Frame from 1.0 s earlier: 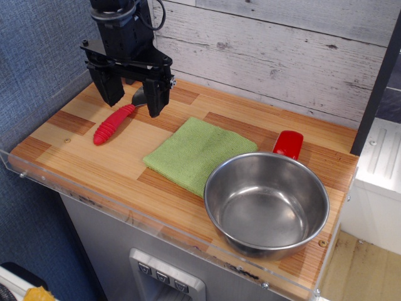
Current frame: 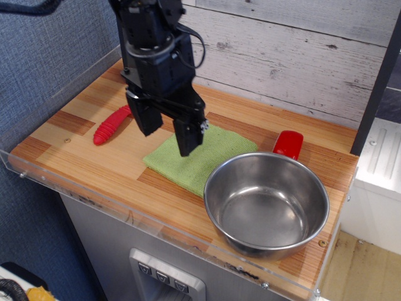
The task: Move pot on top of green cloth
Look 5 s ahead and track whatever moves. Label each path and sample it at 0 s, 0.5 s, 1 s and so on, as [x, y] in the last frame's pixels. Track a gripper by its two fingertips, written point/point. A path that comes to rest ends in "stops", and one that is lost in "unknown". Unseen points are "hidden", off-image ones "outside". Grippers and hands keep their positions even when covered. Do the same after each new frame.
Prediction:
stainless steel pot: [266, 205] [266, 205] [266, 205] [267, 206] [269, 209] [241, 146] [203, 112] [201, 125] [202, 128] [197, 132] [190, 135]
black robot gripper: [148, 135]/[185, 156] [166, 156]/[204, 180] [187, 179]/[228, 204] [202, 187]/[218, 197] [207, 186]/[216, 191] [181, 124]/[191, 128] [148, 97]/[158, 98] [148, 110]/[158, 112] [148, 114]/[159, 115] [139, 116]/[157, 117] [125, 114]/[156, 114]

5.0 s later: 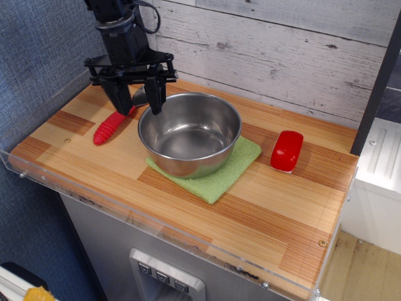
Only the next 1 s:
black robot gripper: [125, 114]/[156, 114] [97, 82]/[139, 84] [107, 61]/[145, 69]

